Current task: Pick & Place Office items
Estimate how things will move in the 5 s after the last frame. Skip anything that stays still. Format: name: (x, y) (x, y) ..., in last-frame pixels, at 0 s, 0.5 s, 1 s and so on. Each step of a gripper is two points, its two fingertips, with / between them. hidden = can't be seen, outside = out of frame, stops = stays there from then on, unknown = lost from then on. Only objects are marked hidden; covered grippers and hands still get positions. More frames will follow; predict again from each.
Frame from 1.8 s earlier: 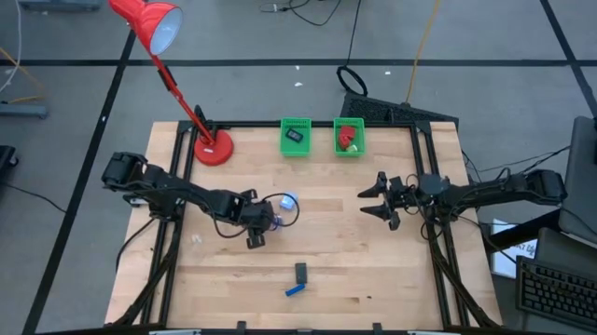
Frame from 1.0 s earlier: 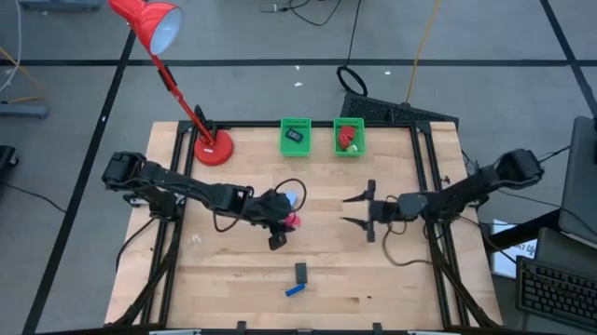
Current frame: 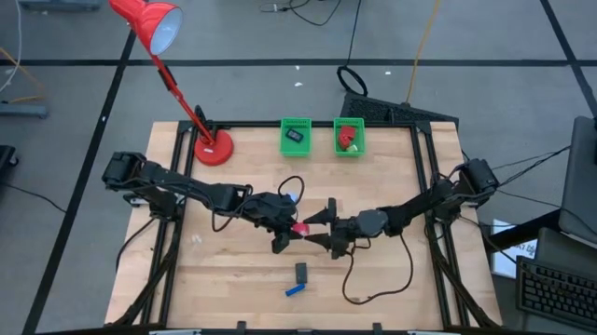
pink charger plug: (299, 229) (301, 231) (301, 233) (302, 233) (305, 232) (311, 232) (322, 194) (333, 157) (350, 141) (358, 135) (356, 136)
robot's left gripper: (301, 227)/(302, 236) (303, 230)/(304, 238) (302, 229)/(304, 237) (303, 224)/(303, 238) (304, 198)/(306, 213) (284, 180)/(291, 199) (273, 178)/(280, 194) (260, 165)/(268, 179) (259, 162)/(269, 177) (259, 158)/(268, 173) (258, 156)/(267, 168)
robot's right gripper: (304, 236)/(303, 222) (304, 236)/(302, 222) (304, 238)/(303, 230) (304, 238)/(302, 229) (305, 240)/(303, 231) (314, 233)/(311, 224) (326, 205)/(325, 196) (333, 161)/(336, 155) (349, 144)/(354, 139) (359, 137)/(365, 134) (355, 142)/(362, 138)

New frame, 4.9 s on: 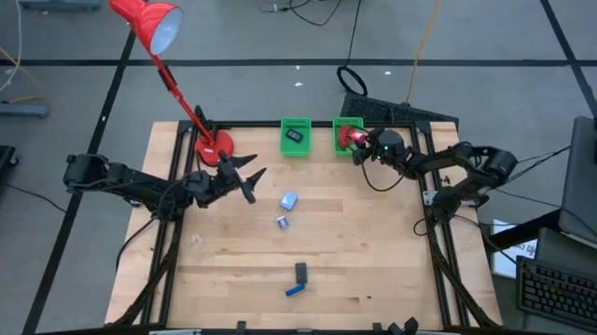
robot's left gripper: (258, 156)/(267, 168) (258, 157)/(267, 169) (258, 157)/(267, 169) (267, 175)/(271, 186) (272, 200)/(275, 210) (283, 197)/(292, 211) (280, 194)/(291, 208) (280, 193)/(289, 209) (280, 191)/(289, 207) (284, 190)/(294, 206) (284, 195)/(292, 212)
robot's right gripper: (356, 141)/(363, 138) (355, 137)/(363, 132) (345, 139)/(351, 131) (336, 166)/(337, 154) (334, 202)/(331, 189) (332, 207)/(330, 189) stops

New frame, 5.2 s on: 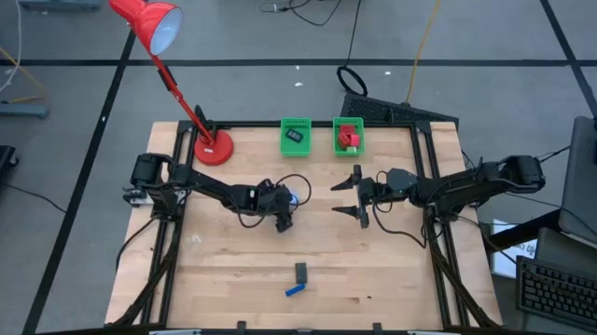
light blue charger plug: (290, 199) (290, 198) (290, 198) (291, 198) (292, 199) (294, 202) (296, 206) (299, 210) (303, 216) (307, 222) (306, 223)
robot's left gripper: (284, 196)/(292, 212) (284, 193)/(294, 209) (284, 193)/(294, 208) (285, 195)/(294, 210) (286, 196)/(293, 209) (285, 196)/(293, 209) (287, 198)/(292, 208) (297, 204)/(302, 215) (307, 218)/(309, 230) stops
robot's right gripper: (332, 207)/(330, 190) (332, 207)/(330, 190) (332, 207)/(330, 190) (332, 207)/(330, 190) (332, 207)/(330, 190) (332, 207)/(330, 190) (332, 207)/(330, 190) (332, 207)/(330, 190) (331, 216)/(330, 198) (315, 229)/(312, 213) (307, 233)/(304, 220)

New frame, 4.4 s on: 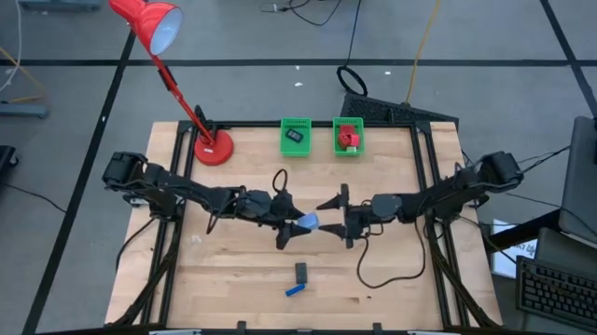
light blue charger plug: (307, 221) (306, 223) (306, 224) (307, 226) (309, 225) (316, 217) (323, 209) (328, 199) (332, 184) (344, 154) (351, 135)
robot's left gripper: (309, 219)/(311, 230) (307, 220)/(309, 231) (307, 221)/(309, 231) (309, 217)/(309, 235) (296, 196)/(299, 218) (273, 184)/(280, 208) (270, 182)/(279, 206) (262, 187)/(266, 210) (241, 176)/(244, 198) stops
robot's right gripper: (318, 226)/(316, 209) (307, 234)/(304, 219) (307, 231)/(305, 224) (307, 229)/(305, 221) (310, 230)/(308, 222) (318, 220)/(317, 212) (327, 209)/(326, 201) (328, 208)/(327, 200) (330, 187)/(331, 180) (341, 157)/(344, 152) (349, 137)/(353, 134)

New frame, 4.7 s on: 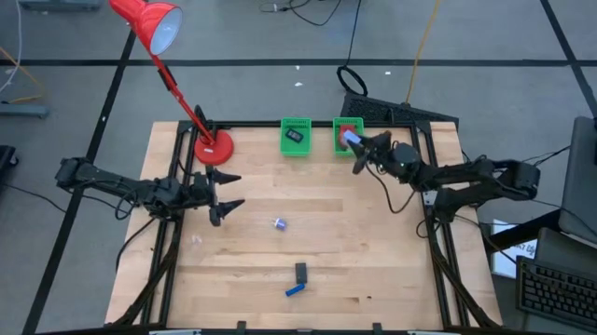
robot's left gripper: (242, 178)/(245, 200) (242, 178)/(245, 200) (242, 178)/(245, 200) (242, 178)/(245, 200) (242, 178)/(245, 201) (242, 178)/(245, 200) (241, 177)/(244, 198) (246, 183)/(248, 200) (251, 189)/(256, 204) (278, 229)/(279, 248) (289, 264)/(292, 288)
robot's right gripper: (348, 141)/(352, 137) (351, 132)/(355, 130) (346, 130)/(351, 128) (344, 129)/(352, 125) (335, 141)/(340, 133) (347, 217)/(338, 207) (358, 247)/(345, 237) (349, 233)/(341, 221) (355, 223)/(349, 209) stops

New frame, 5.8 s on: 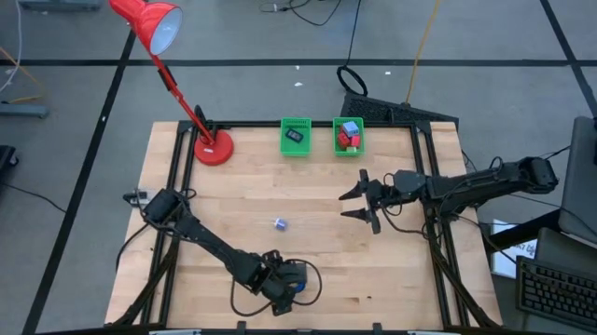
blue USB stick: (295, 289) (295, 289) (295, 289) (296, 288) hidden hidden (309, 244) (315, 216) (314, 188) (311, 161) (305, 139)
robot's left gripper: (286, 272)/(292, 295) (286, 273)/(291, 295) (291, 279)/(293, 292) (292, 282)/(293, 288) (292, 283)/(293, 287) (297, 276)/(298, 280) (306, 245)/(308, 249) (312, 216)/(314, 220) (313, 188)/(316, 191) (309, 163)/(312, 165) (303, 144)/(306, 146)

